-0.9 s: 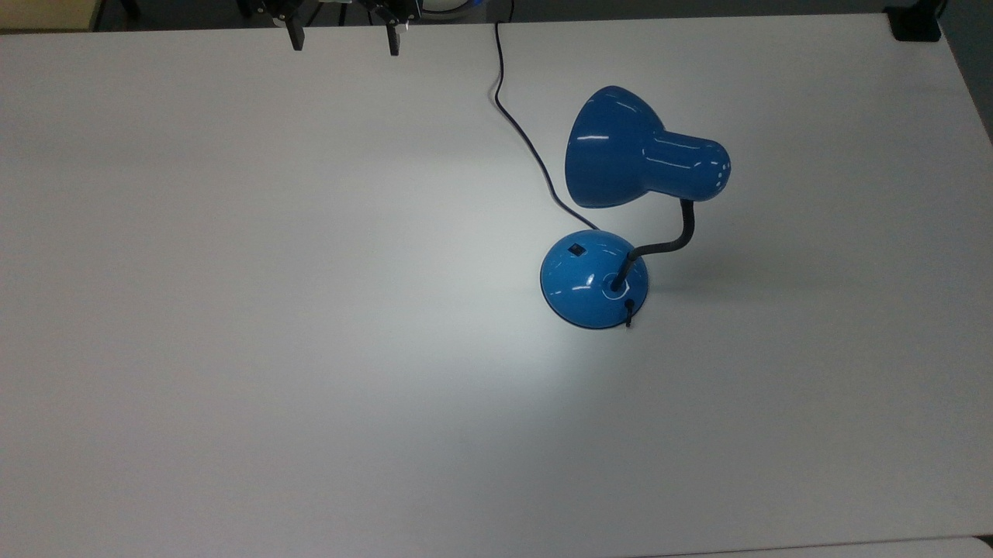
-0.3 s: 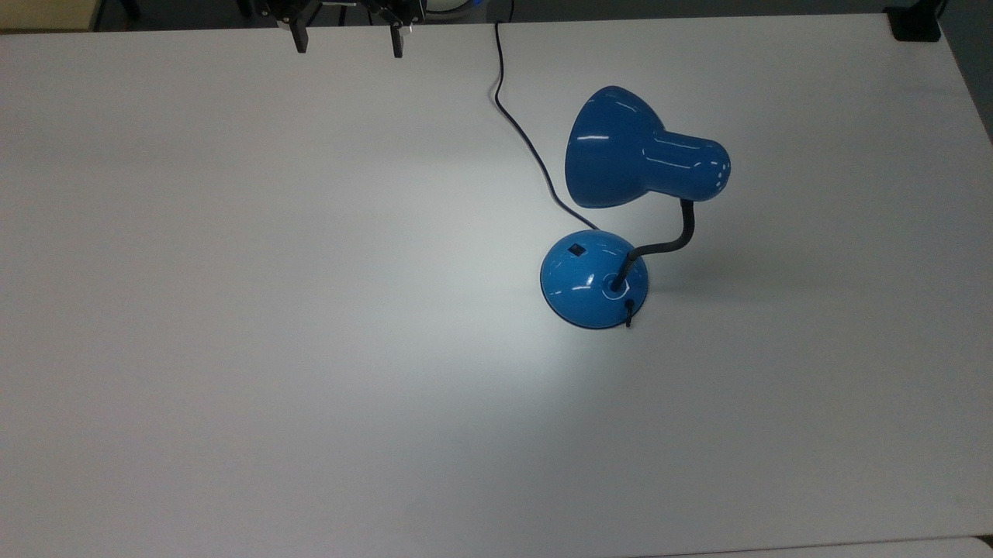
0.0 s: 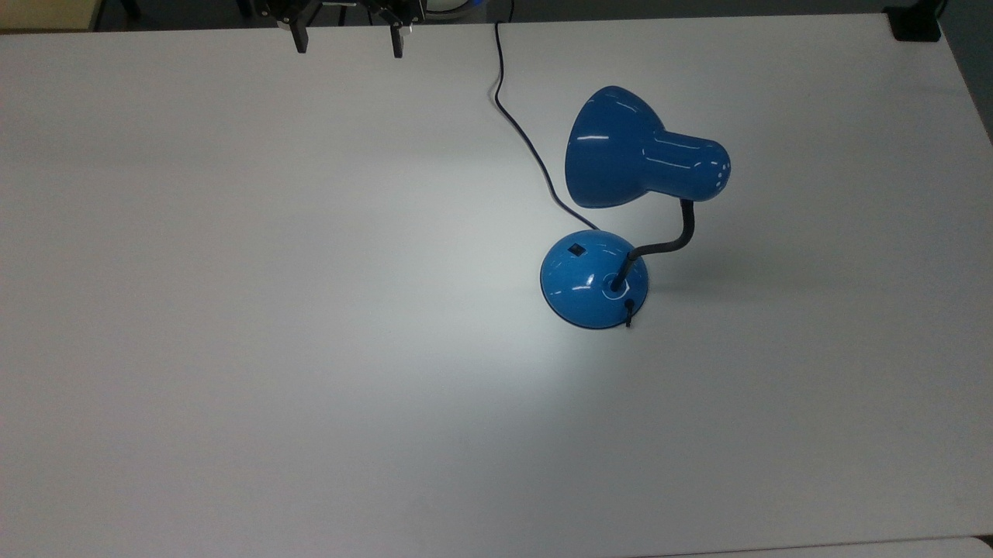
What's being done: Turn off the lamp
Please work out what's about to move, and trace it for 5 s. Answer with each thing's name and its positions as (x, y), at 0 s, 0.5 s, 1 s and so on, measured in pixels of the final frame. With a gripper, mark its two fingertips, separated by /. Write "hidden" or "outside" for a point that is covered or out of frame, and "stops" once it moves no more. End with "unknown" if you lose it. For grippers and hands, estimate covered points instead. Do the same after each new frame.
robot gripper: (303, 51)/(399, 56) (343, 71)/(433, 57) (401, 96)/(467, 74) (486, 155)/(508, 150) (531, 204)/(537, 204) (546, 236)/(552, 236) (558, 246)/(564, 245) (564, 249)/(570, 248) (566, 252)/(572, 252) (568, 254)/(574, 254) (536, 213)/(547, 214)

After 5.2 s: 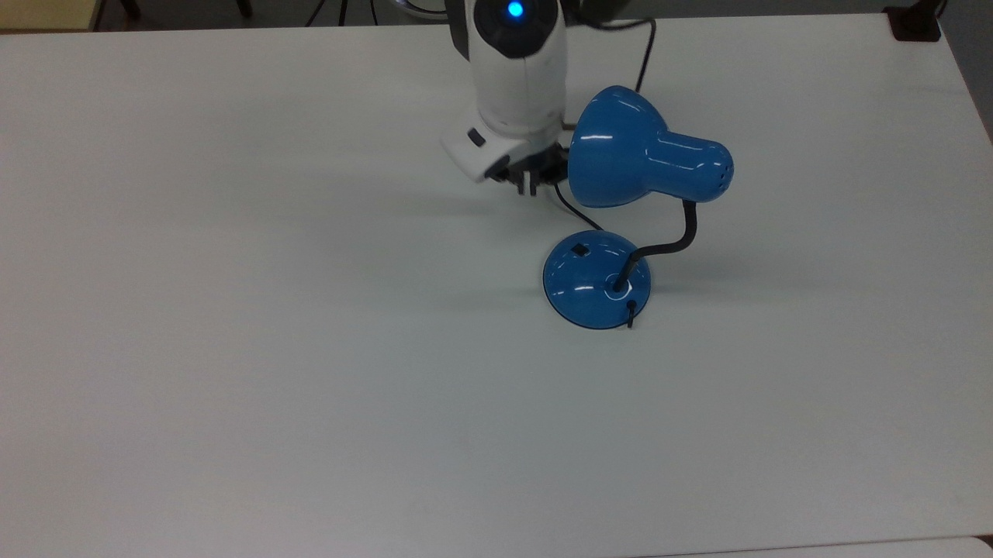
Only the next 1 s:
robot gripper: (521, 194)/(534, 195) (390, 107)/(469, 109) (285, 53)/(381, 60)

